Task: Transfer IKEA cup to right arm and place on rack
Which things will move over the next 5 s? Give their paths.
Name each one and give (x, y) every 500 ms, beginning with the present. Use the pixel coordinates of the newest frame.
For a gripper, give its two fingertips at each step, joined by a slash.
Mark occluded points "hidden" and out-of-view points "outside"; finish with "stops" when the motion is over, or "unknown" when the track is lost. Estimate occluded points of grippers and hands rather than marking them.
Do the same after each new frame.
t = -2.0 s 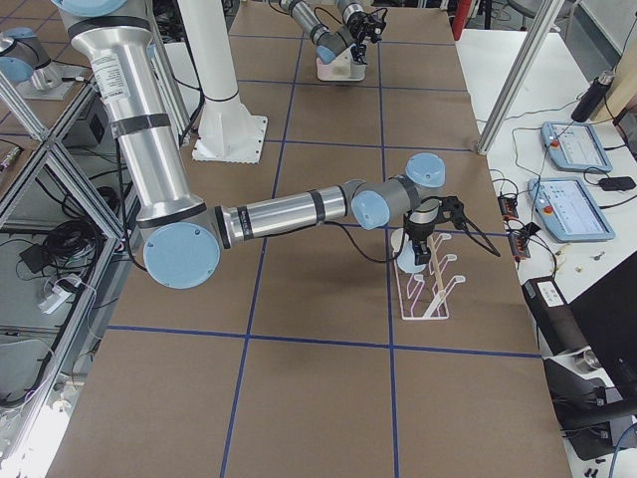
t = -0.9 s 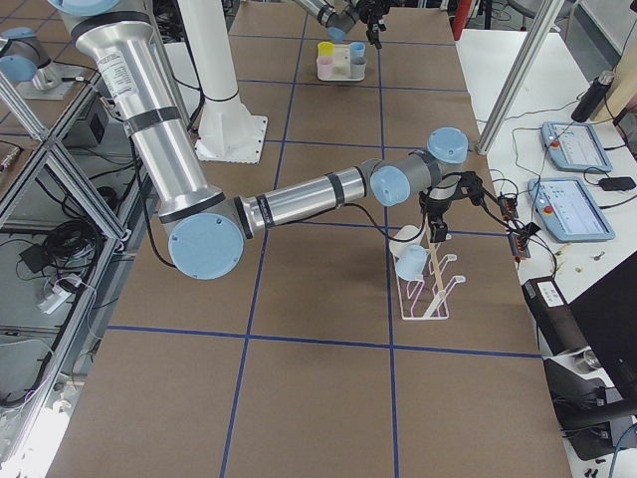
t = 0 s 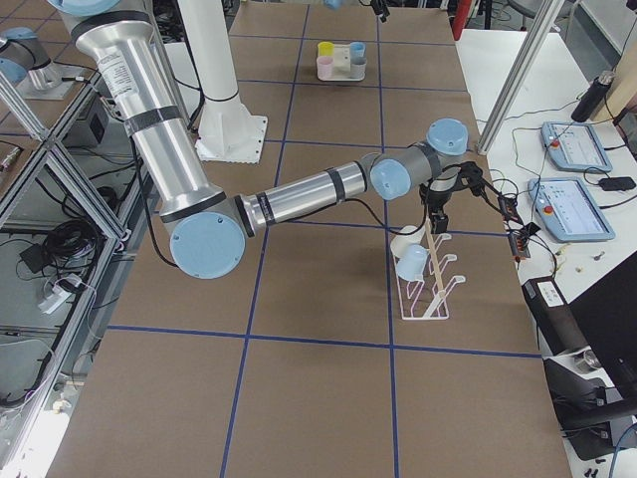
light blue cup: (357, 51) (357, 51) (357, 51) (357, 51) (357, 51) (357, 51) (357, 51) (358, 46) (359, 42) (360, 39) (363, 37)
robot's left gripper: (387, 16)/(384, 21) (378, 17)/(376, 25) (367, 26)/(365, 34) (362, 35)/(360, 43) (362, 36)/(360, 44) (359, 39)/(359, 47) (358, 41)/(358, 48) (357, 45)/(356, 51) (355, 47)/(355, 47) (360, 17)/(360, 17) outside
robot's right gripper: (425, 205)/(434, 231) (424, 204)/(433, 230) (423, 204)/(432, 231) (422, 206)/(431, 233) (419, 209)/(427, 235) (418, 209)/(426, 235) (416, 209)/(425, 235) (416, 209)/(425, 235) (416, 207)/(425, 234) (416, 204)/(426, 230) (418, 182)/(424, 209)

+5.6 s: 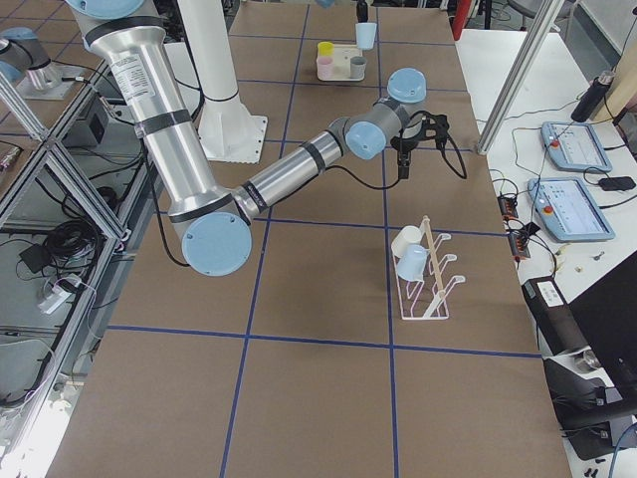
light blue cup: (365, 35) (364, 37) (362, 40) (361, 41) (360, 41) (359, 42) (358, 43) (357, 44) (356, 45) (355, 46) (357, 52)
robot's left gripper: (365, 35)/(365, 35) (359, 57)/(359, 57) (356, 52)/(356, 51) (358, 47)/(358, 46) (356, 51)/(356, 50) (353, 54)/(353, 53) (352, 54)/(353, 53) (352, 57)/(353, 57) stops
robot's right gripper: (404, 150)/(403, 176) (398, 120)/(391, 147) (388, 78)/(376, 107) (375, 49)/(365, 78) (368, 39)/(359, 68) (368, 38)/(359, 66) (366, 38)/(357, 66) (365, 36)/(356, 64) (364, 35)/(355, 63) (365, 36)/(356, 64) (363, 40)/(356, 61)

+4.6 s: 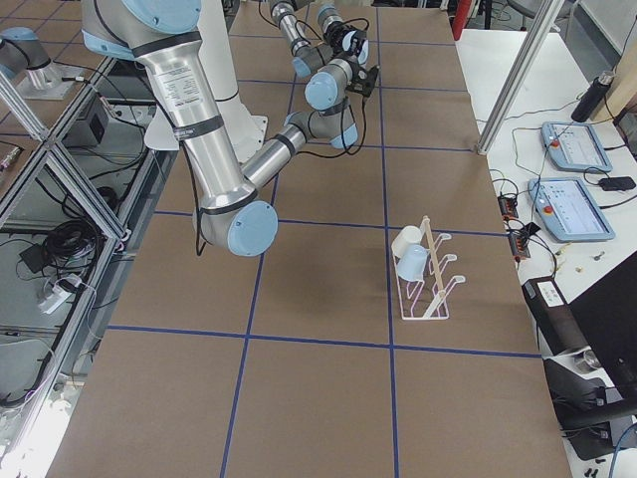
light blue cup: (355, 46) (357, 53) (359, 60) (365, 74) (395, 121) (421, 168) (429, 213) (416, 242) (403, 271) (403, 282) (406, 284)
robot's left gripper: (350, 57)/(350, 56) (349, 59)/(352, 53) (345, 65)/(359, 43) (349, 67)/(363, 42) (350, 67)/(364, 42) (351, 68)/(365, 44) (352, 70)/(365, 46) (352, 72)/(365, 48) stops
robot's right gripper: (364, 36)/(356, 64) (363, 41)/(356, 61) (362, 41)/(356, 61) (371, 65)/(365, 85) (390, 103)/(387, 125) (424, 160)/(423, 184) (433, 206)/(435, 232) (421, 245)/(424, 272) (411, 259)/(413, 286) (412, 268)/(416, 292) (417, 267)/(421, 291)

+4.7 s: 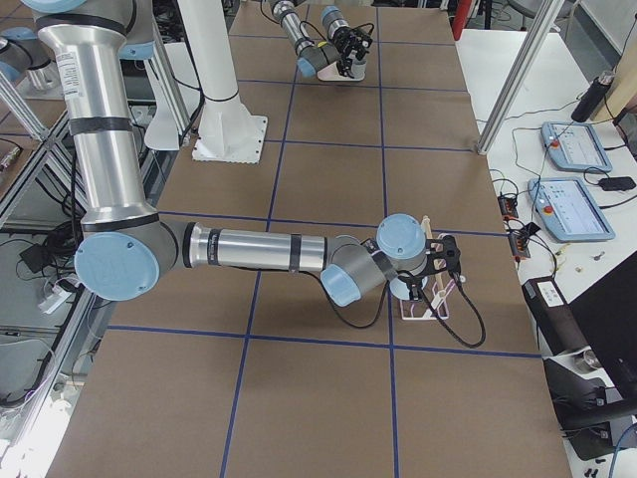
robot's left gripper: (352, 75)/(365, 52) (352, 76)/(365, 53) (352, 77)/(366, 54) (352, 77)/(366, 54) (352, 77)/(366, 54) (352, 77)/(366, 54) (352, 77)/(365, 54) (352, 77)/(366, 54) (359, 75)/(371, 51) (372, 63)/(379, 44) (372, 36)/(374, 25)
robot's right gripper: (414, 268)/(417, 293) (420, 264)/(425, 289) (423, 266)/(427, 290) (420, 269)/(425, 292) (419, 269)/(423, 292) (421, 265)/(425, 288) (423, 261)/(427, 284) (425, 256)/(430, 285) (427, 250)/(433, 281) (425, 212)/(426, 244) (414, 192)/(412, 223)

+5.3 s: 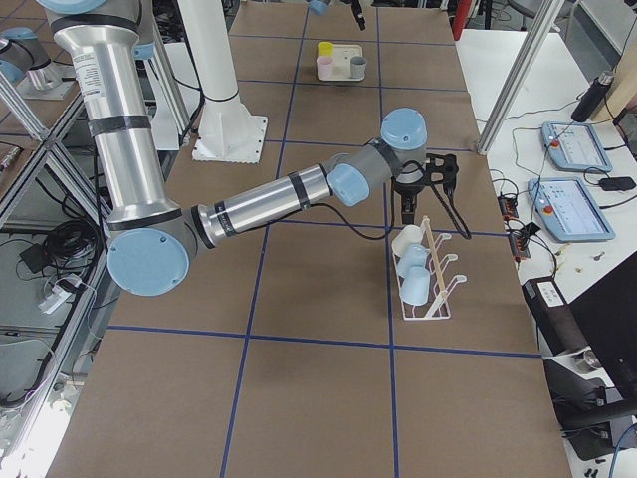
yellow cup: (325, 51) (325, 51) (325, 51) (325, 51) (325, 51) (325, 51) (325, 52) (328, 45) (336, 28) (353, 39) (366, 45)
robot's left gripper: (363, 29)/(362, 24) (351, 26)/(351, 27) (341, 24)/(340, 31) (331, 35)/(330, 42) (325, 40)/(324, 46) (324, 43)/(324, 49) (322, 51)/(322, 54) (324, 45)/(324, 46) (334, 26)/(334, 27) (358, 32)/(358, 31) (361, 57)/(361, 56)
robot's right gripper: (412, 189)/(410, 220) (410, 193)/(408, 223) (407, 193)/(407, 224) (404, 195)/(404, 226) (401, 198)/(402, 228) (401, 198)/(401, 229) (401, 198)/(402, 229) (401, 198)/(402, 229) (400, 195)/(401, 226) (391, 176)/(390, 205) (391, 129)/(385, 158)

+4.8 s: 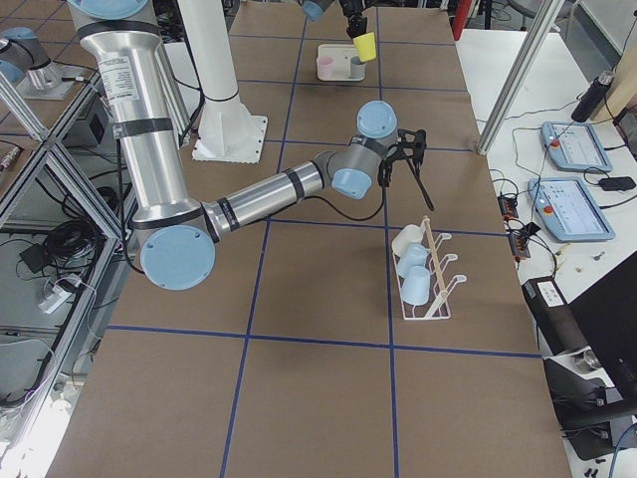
yellow cup: (365, 47) (368, 42) (369, 36) (370, 29) (369, 26) (366, 25) (364, 25) (361, 26) (359, 26) stops
robot's left gripper: (361, 51)/(361, 51) (364, 54)/(364, 54) (364, 45)/(364, 45) (364, 38)/(365, 37) (363, 35)/(363, 34) (359, 36)/(360, 35) (357, 35)/(358, 35) (354, 36)/(355, 36) (352, 37)/(353, 36) (351, 38)/(352, 36) (344, 46)/(359, 25)
robot's right gripper: (391, 147)/(387, 176) (388, 95)/(379, 125) (386, 54)/(374, 84) (372, 30)/(360, 60) (369, 22)/(357, 51) (369, 19)/(357, 48) (369, 18)/(358, 47) (368, 18)/(357, 47) (368, 18)/(356, 46) (365, 21)/(357, 41) (364, 20)/(355, 41)

